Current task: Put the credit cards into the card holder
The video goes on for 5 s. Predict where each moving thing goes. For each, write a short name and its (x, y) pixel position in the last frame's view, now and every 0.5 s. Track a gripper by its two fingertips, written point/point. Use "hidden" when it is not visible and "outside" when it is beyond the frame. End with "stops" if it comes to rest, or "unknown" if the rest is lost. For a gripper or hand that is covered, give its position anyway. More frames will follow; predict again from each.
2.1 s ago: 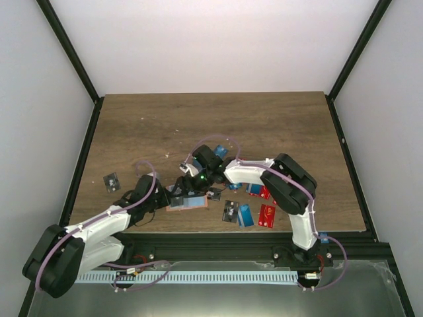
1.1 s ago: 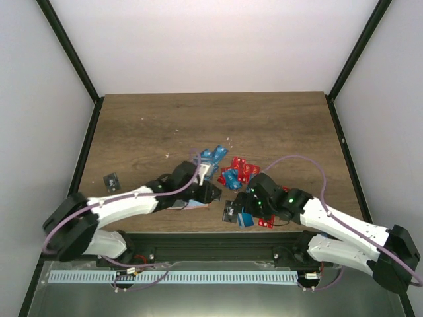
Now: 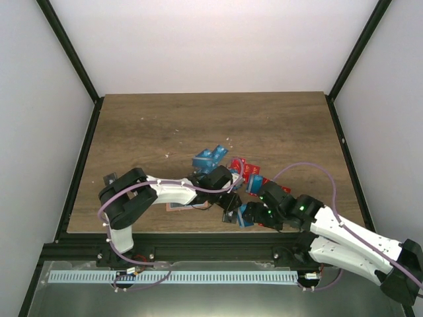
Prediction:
black credit card: (231, 212) (229, 222) (228, 224) (227, 224) (227, 225) (227, 225) (226, 225) (225, 220) (229, 192) (215, 184) (207, 188)
robot's left gripper: (234, 200)/(240, 204) (234, 209)/(240, 214) (231, 209)/(238, 213) (232, 209)/(239, 213) (230, 212)/(236, 216) (228, 213)/(235, 217) (228, 213)/(235, 217) (220, 210)/(226, 214) (191, 183)/(201, 187) (194, 188)/(201, 192) (199, 192)/(203, 195)
robot's right gripper: (242, 216)/(262, 221) (240, 221)/(259, 225) (234, 230)/(249, 234) (235, 234)/(247, 240) (231, 233)/(240, 239) (228, 235)/(233, 238) (228, 233)/(231, 235) (228, 228)/(228, 228) (231, 202)/(231, 202) (219, 193)/(219, 193) (217, 198)/(217, 198)

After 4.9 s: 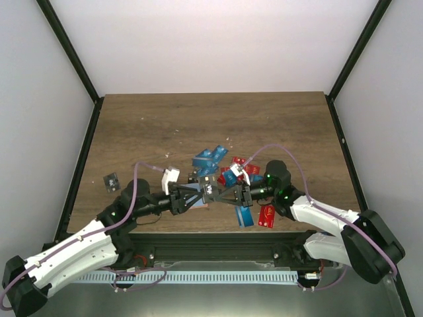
black credit card: (209, 188) (198, 184) (181, 183) (175, 194) (179, 195) stops
robot's left gripper: (198, 192)/(202, 195) (206, 194)/(206, 194) (180, 185)/(180, 185) (175, 195)/(175, 195) (178, 196)/(178, 196) stops
robot's right gripper: (217, 198)/(217, 198) (217, 201)/(217, 201) (212, 197)/(215, 197) (210, 201)/(213, 201) (209, 201)/(212, 202) stops

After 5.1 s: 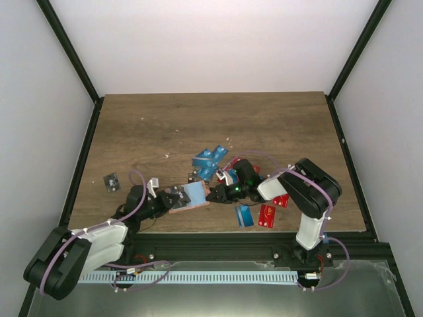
black credit card: (180, 196) (181, 197) (183, 197) (184, 197) (187, 196) (190, 194) (191, 193) (192, 191) (193, 191) (193, 191) (190, 193)
robot's left gripper: (179, 196)/(179, 196) (180, 196)/(180, 196) (182, 197)/(182, 197) (184, 198)/(184, 198) (187, 197)/(187, 197) (192, 194)/(192, 194) (194, 192)/(194, 192) (192, 193)/(192, 193) (193, 192)/(194, 192) (193, 192)/(197, 191) (181, 194)/(190, 192)
robot's right gripper: (206, 200)/(209, 200) (206, 200)/(209, 200) (205, 199)/(209, 200) (205, 199)/(208, 200) (205, 200)/(208, 200) (204, 200)/(207, 200) (205, 199)/(208, 199) (205, 199)/(208, 199) (205, 198)/(209, 197) (207, 193)/(211, 192) (207, 191)/(211, 190)

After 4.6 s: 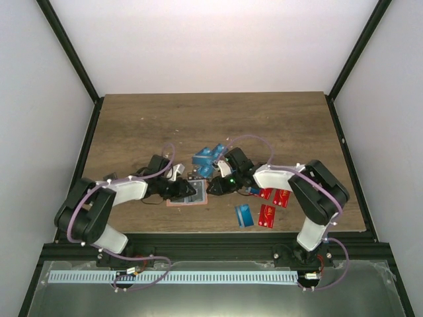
robot's left gripper: (189, 194)/(195, 192) (180, 192)/(187, 191) (182, 193)/(188, 192) (188, 198)/(193, 197) (188, 194)/(189, 194) (189, 195)/(189, 195) (191, 194)/(191, 194) (184, 191)/(185, 191) (171, 185)/(176, 184) (182, 187)/(186, 186) (217, 197)/(222, 199)
robot's right gripper: (207, 192)/(212, 190) (203, 192)/(207, 192) (194, 204)/(199, 204) (203, 194)/(208, 194) (201, 193)/(206, 193) (199, 193)/(204, 193) (197, 193)/(202, 194) (187, 193)/(192, 193) (172, 198)/(177, 197) (188, 194)/(194, 193) (233, 207)/(247, 208)

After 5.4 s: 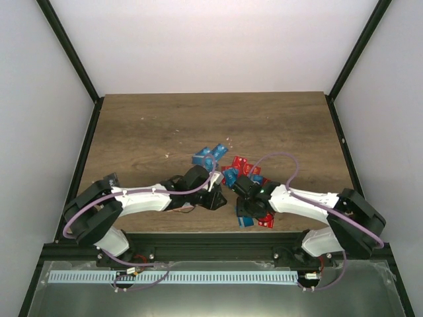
blue credit card: (245, 215) (239, 223) (234, 230) (231, 233) (230, 232) (224, 223) (216, 204) (210, 167) (208, 163) (202, 159) (197, 155)
robot's left gripper: (222, 200)/(226, 202) (215, 200)/(219, 202) (215, 210)/(219, 212) (220, 219)/(223, 222) (220, 220)/(223, 222) (220, 216)/(222, 218) (199, 181)/(205, 183) (179, 161)/(188, 160) (185, 149)/(190, 145) (194, 153)/(198, 149) (197, 153)/(197, 153)
robot's right gripper: (238, 211)/(250, 212) (219, 223)/(231, 222) (222, 220)/(240, 222) (233, 234)/(251, 239) (229, 233)/(239, 238) (234, 233)/(235, 233) (219, 205)/(219, 205) (215, 170)/(215, 170) (216, 163)/(216, 163) (209, 163)/(209, 163) (205, 161)/(205, 161)

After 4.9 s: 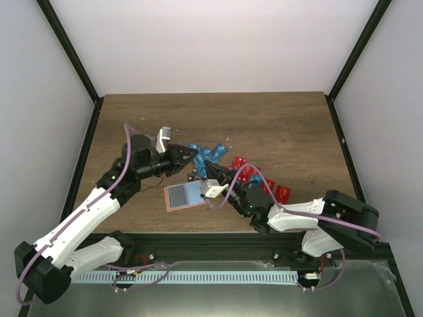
blue credit card: (198, 155) (195, 157) (183, 181) (182, 184) (181, 186) (181, 188) (182, 189) (182, 189) (180, 193) stops
robot's left gripper: (196, 154)/(198, 152) (192, 155)/(192, 155) (182, 180)/(182, 180) (180, 186)/(180, 186) (179, 186)/(179, 186) (180, 187)/(180, 187) (182, 188)/(182, 188) (182, 188)/(182, 188) (180, 192)/(180, 192) (181, 191)/(181, 191) (183, 194)/(183, 194)
robot's right gripper: (205, 162)/(205, 162) (201, 171)/(216, 154) (202, 182)/(217, 172) (203, 195)/(213, 191) (203, 197)/(210, 195) (204, 200)/(209, 198) (204, 202)/(208, 201) stops

